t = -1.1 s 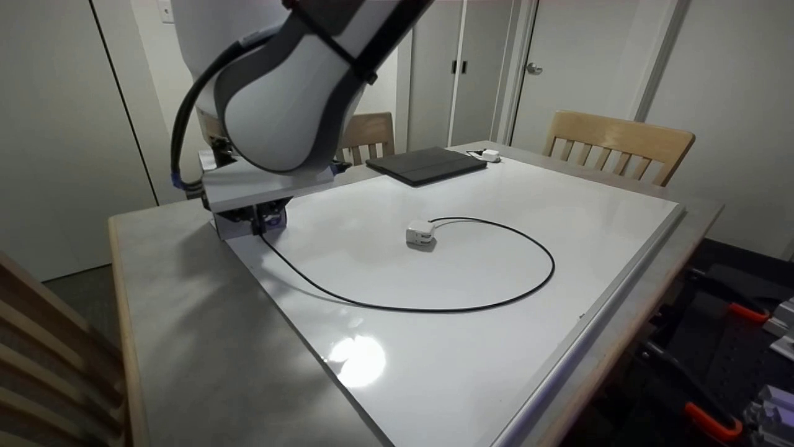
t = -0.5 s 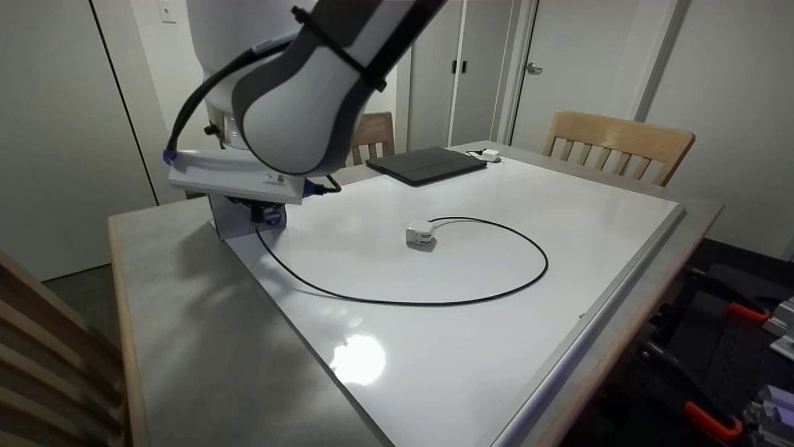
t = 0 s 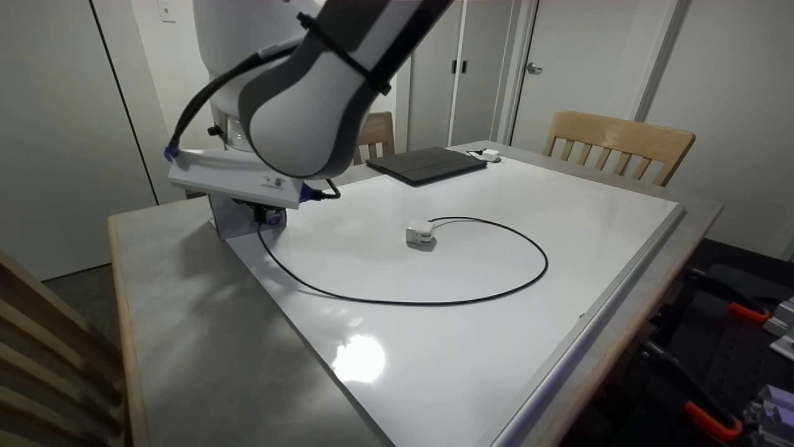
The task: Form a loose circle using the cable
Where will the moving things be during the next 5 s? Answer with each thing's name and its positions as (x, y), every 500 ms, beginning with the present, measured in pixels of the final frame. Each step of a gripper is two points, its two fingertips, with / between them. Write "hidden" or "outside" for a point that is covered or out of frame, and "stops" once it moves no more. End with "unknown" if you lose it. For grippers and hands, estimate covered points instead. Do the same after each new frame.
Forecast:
black cable: (417, 264) (412, 259) (417, 251) (421, 250) (423, 253) (425, 256) (431, 250) (437, 240) (443, 232) (442, 231) (446, 224)
gripper: (262, 219)/(259, 219) (281, 202)/(278, 200) (314, 194)/(311, 193) (324, 182)/(322, 181) (323, 193)/(321, 191) (336, 201)/(334, 200) (358, 179)/(356, 178) (385, 166)/(384, 165) (408, 161)/(407, 160) (412, 161)/(412, 160) (438, 157)/(438, 156)

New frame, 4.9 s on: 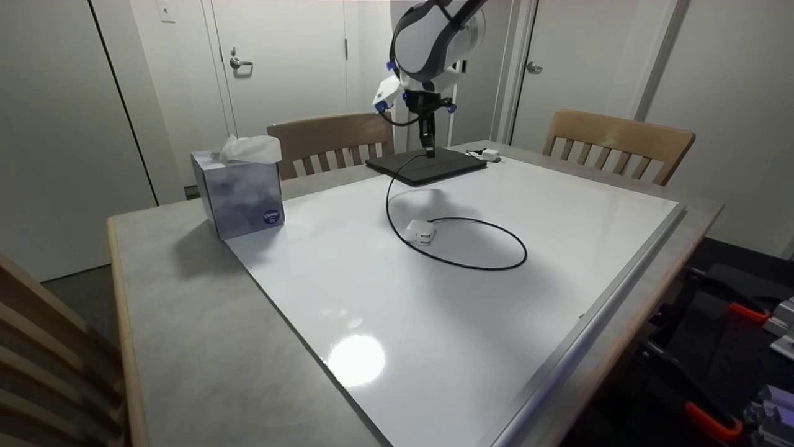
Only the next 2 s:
gripper: (431, 157)/(431, 156) (454, 158)/(454, 157) (450, 168)/(450, 168) (465, 188)/(465, 187) (486, 196)/(487, 194)

